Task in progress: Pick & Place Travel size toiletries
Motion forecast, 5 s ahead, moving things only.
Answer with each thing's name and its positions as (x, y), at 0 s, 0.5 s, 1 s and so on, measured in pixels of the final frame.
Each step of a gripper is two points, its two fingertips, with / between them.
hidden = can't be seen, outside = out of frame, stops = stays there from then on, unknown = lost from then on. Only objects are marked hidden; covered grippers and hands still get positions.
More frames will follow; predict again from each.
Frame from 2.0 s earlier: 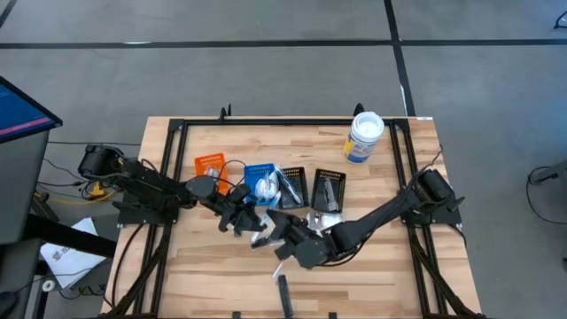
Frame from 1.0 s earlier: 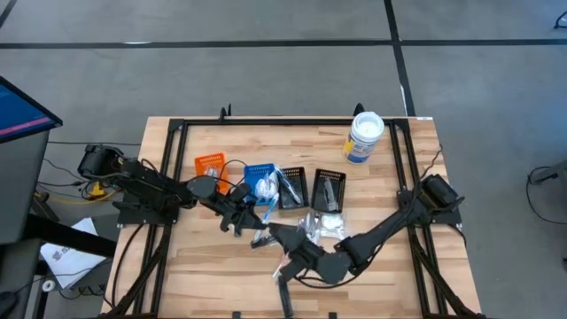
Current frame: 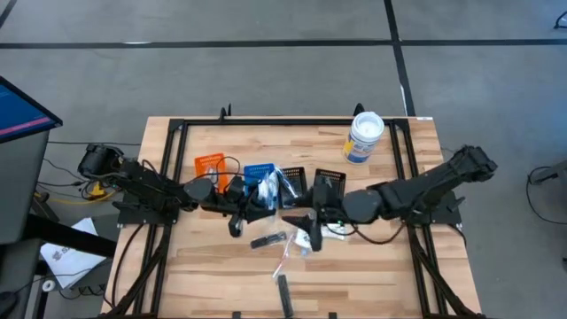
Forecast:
wrapped blue toothbrush: (272, 196) (271, 197) (270, 199) (270, 199) (272, 197) (274, 195) (275, 193) (276, 191) (277, 188) (278, 186) hidden
robot's left gripper: (276, 211)/(276, 212) (275, 217)/(275, 217) (276, 214)/(276, 214) (276, 215)/(276, 215) (278, 211)/(278, 211) (278, 207)/(278, 207) (279, 206)/(279, 206) (280, 204)/(280, 204) (277, 205)/(276, 210) (262, 195)/(259, 212) (260, 194)/(258, 212)
robot's right gripper: (283, 217)/(285, 204) (280, 197)/(279, 191) (272, 201)/(272, 193) (273, 210)/(272, 196) (272, 207)/(272, 193) (271, 203)/(271, 192) (271, 200)/(272, 190) (271, 195)/(271, 190) (272, 194)/(272, 193) (275, 181)/(275, 180) (292, 170)/(292, 169)

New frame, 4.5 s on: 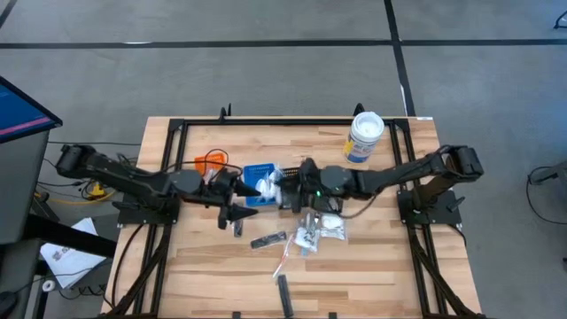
robot's left gripper: (262, 195)/(259, 212) (260, 194)/(258, 212) (259, 194)/(258, 211) (259, 194)/(258, 211) (259, 194)/(258, 211) (259, 195)/(257, 212) (259, 195)/(257, 212) (260, 194)/(259, 212) (276, 203)/(276, 220) (285, 217)/(287, 238) (290, 231)/(293, 252)
robot's right gripper: (275, 181)/(275, 180) (292, 170)/(292, 169) (283, 182)/(284, 181) (281, 183)/(284, 181) (277, 181)/(287, 171) (269, 238)/(270, 224) (272, 253)/(269, 244) (286, 256)/(283, 251) (302, 237)/(300, 231) (308, 237)/(306, 231) (313, 252)/(310, 246)

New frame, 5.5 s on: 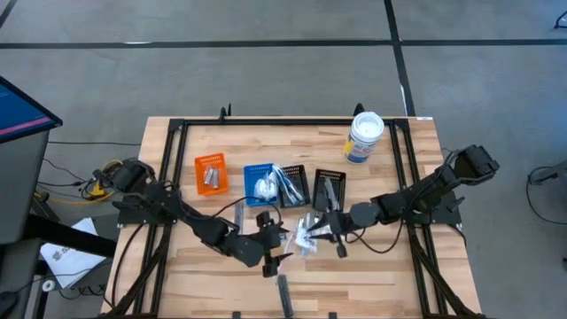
wrapped red toothbrush: (283, 255) (283, 255) (283, 255) (282, 250) (272, 251) (261, 259) (257, 263) (257, 259) (252, 251) (246, 257) (251, 248)
robot's left gripper: (290, 232)/(293, 253) (279, 234)/(286, 252) (286, 245)/(291, 259) (279, 247)/(280, 248) (272, 247)/(272, 248) (269, 258)/(269, 258) (262, 265)/(262, 266) (259, 265)/(259, 265) (257, 253)/(257, 254) (248, 261)/(248, 262) (260, 253)/(260, 253)
robot's right gripper: (308, 238)/(307, 232) (303, 222)/(302, 217) (303, 221)/(302, 215) (306, 232)/(304, 226) (307, 239)/(305, 234) (301, 245)/(299, 239) (289, 257)/(284, 247) (285, 270)/(275, 251) (290, 280)/(279, 261) (280, 275)/(270, 254) (269, 255)/(265, 238)

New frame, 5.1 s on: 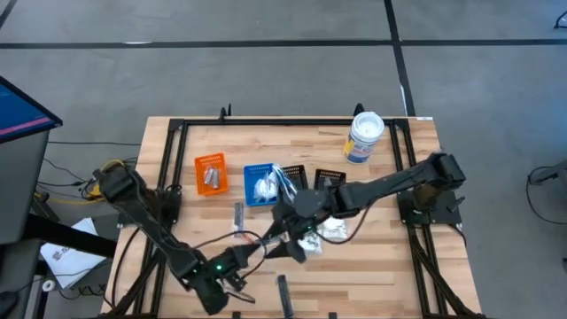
wrapped red toothbrush: (252, 245) (250, 245) (249, 250) (253, 249) (260, 239) (264, 232) (265, 232) (265, 232) (263, 228) (265, 210) (280, 185)
robot's left gripper: (260, 245)/(260, 245) (256, 248)/(256, 248) (251, 261)/(251, 261) (260, 252)/(260, 252) (266, 245)/(266, 245) (272, 233)/(272, 233) (272, 235)/(272, 235) (273, 235)/(272, 235) (274, 234)/(274, 239) (263, 244)/(265, 257) (249, 222)/(255, 235)
robot's right gripper: (265, 256)/(262, 239) (260, 251)/(258, 234) (257, 254)/(252, 237) (253, 244)/(248, 226) (253, 233)/(253, 217) (252, 233)/(251, 217) (251, 229)/(251, 217) (248, 231)/(248, 230) (249, 230)/(249, 229) (245, 211)/(245, 210) (273, 191)/(273, 190)

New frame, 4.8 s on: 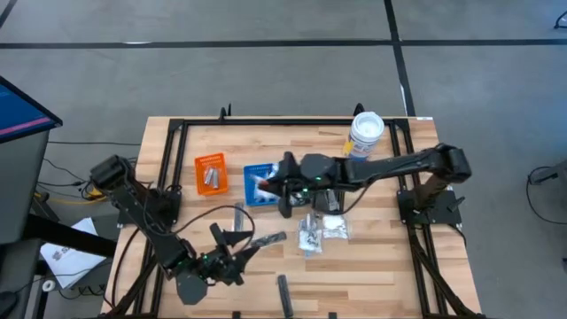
wrapped red toothbrush: (270, 191) (295, 177) (293, 176) (291, 177) (289, 181) stops
wrapped black comb: (238, 220) (238, 220) (238, 220) (238, 220) (238, 220) (238, 220) (238, 220) (238, 220) (238, 220) (238, 220) (237, 234)
robot's left gripper: (255, 231)/(260, 245) (235, 199)/(243, 213) (231, 165)/(239, 176) (234, 172)/(240, 184) (234, 172)/(240, 184) (234, 172)/(240, 184) (234, 181)/(239, 195) (246, 223)/(247, 236) (241, 230)/(242, 234) (241, 209)/(241, 209) (243, 239)/(243, 239)
robot's right gripper: (258, 186)/(258, 186) (287, 172)/(287, 172) (284, 156)/(284, 155) (280, 165)/(280, 164) (283, 172)/(284, 171) (273, 171)/(282, 159) (299, 214)/(301, 198) (303, 263)/(303, 244) (285, 241)/(287, 224) (282, 245)/(283, 228) (283, 246)/(283, 231)

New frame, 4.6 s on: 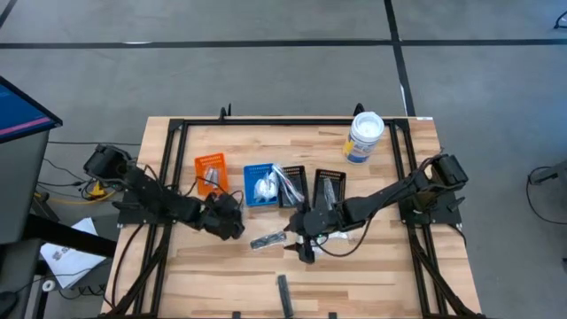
wrapped black comb: (238, 220) (237, 238) (236, 256) (235, 256) (234, 257) (235, 254) (235, 249) (235, 248) (241, 248) stops
robot's left gripper: (240, 211)/(240, 211) (241, 246)/(241, 246) (239, 245)/(239, 245) (224, 281)/(224, 281) (223, 279)/(223, 279) (226, 270)/(226, 270) (223, 258)/(223, 258) (228, 256)/(228, 257) (229, 246)/(232, 263) (230, 244)/(233, 260) (229, 247)/(230, 253)
robot's right gripper: (283, 248)/(283, 231) (283, 245)/(283, 230) (278, 246)/(277, 233) (255, 253)/(254, 252) (237, 250)/(237, 250) (246, 250)/(246, 250) (250, 257)/(250, 257) (248, 258)/(248, 258) (254, 251)/(254, 251) (259, 255)/(257, 245) (258, 255)/(256, 239)

